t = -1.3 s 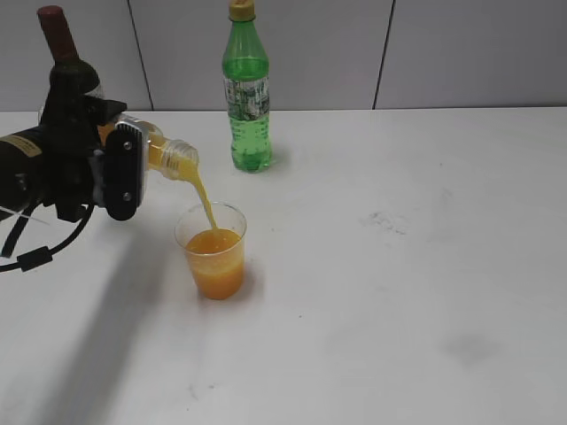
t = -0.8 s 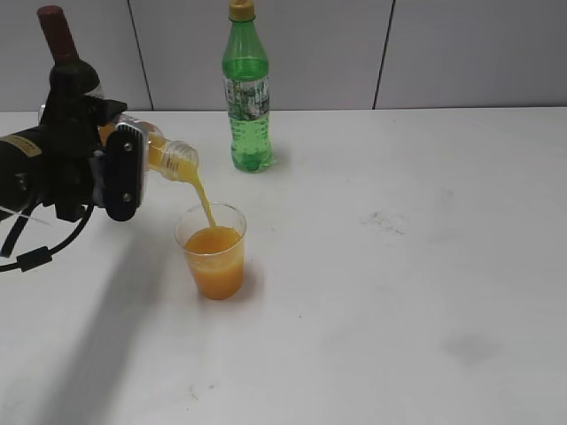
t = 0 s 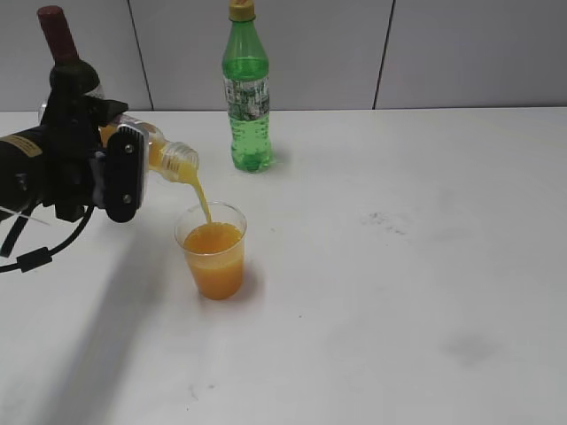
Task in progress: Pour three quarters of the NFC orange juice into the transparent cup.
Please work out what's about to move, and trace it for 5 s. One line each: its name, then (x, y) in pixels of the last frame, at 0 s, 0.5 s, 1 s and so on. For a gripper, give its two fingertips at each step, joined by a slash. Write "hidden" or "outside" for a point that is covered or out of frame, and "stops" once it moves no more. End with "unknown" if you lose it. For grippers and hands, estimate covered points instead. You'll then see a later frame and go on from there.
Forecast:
clear NFC orange juice bottle: (115, 138) (111, 117) (98, 91) (113, 76) (147, 100) (163, 121) stops
robot's left gripper: (121, 109)/(119, 151) (110, 109)/(128, 151) (88, 85)/(130, 108) (111, 67)/(149, 78) (151, 107)/(183, 114) (160, 124)/(191, 131) (150, 86)/(194, 96) outside outside outside outside

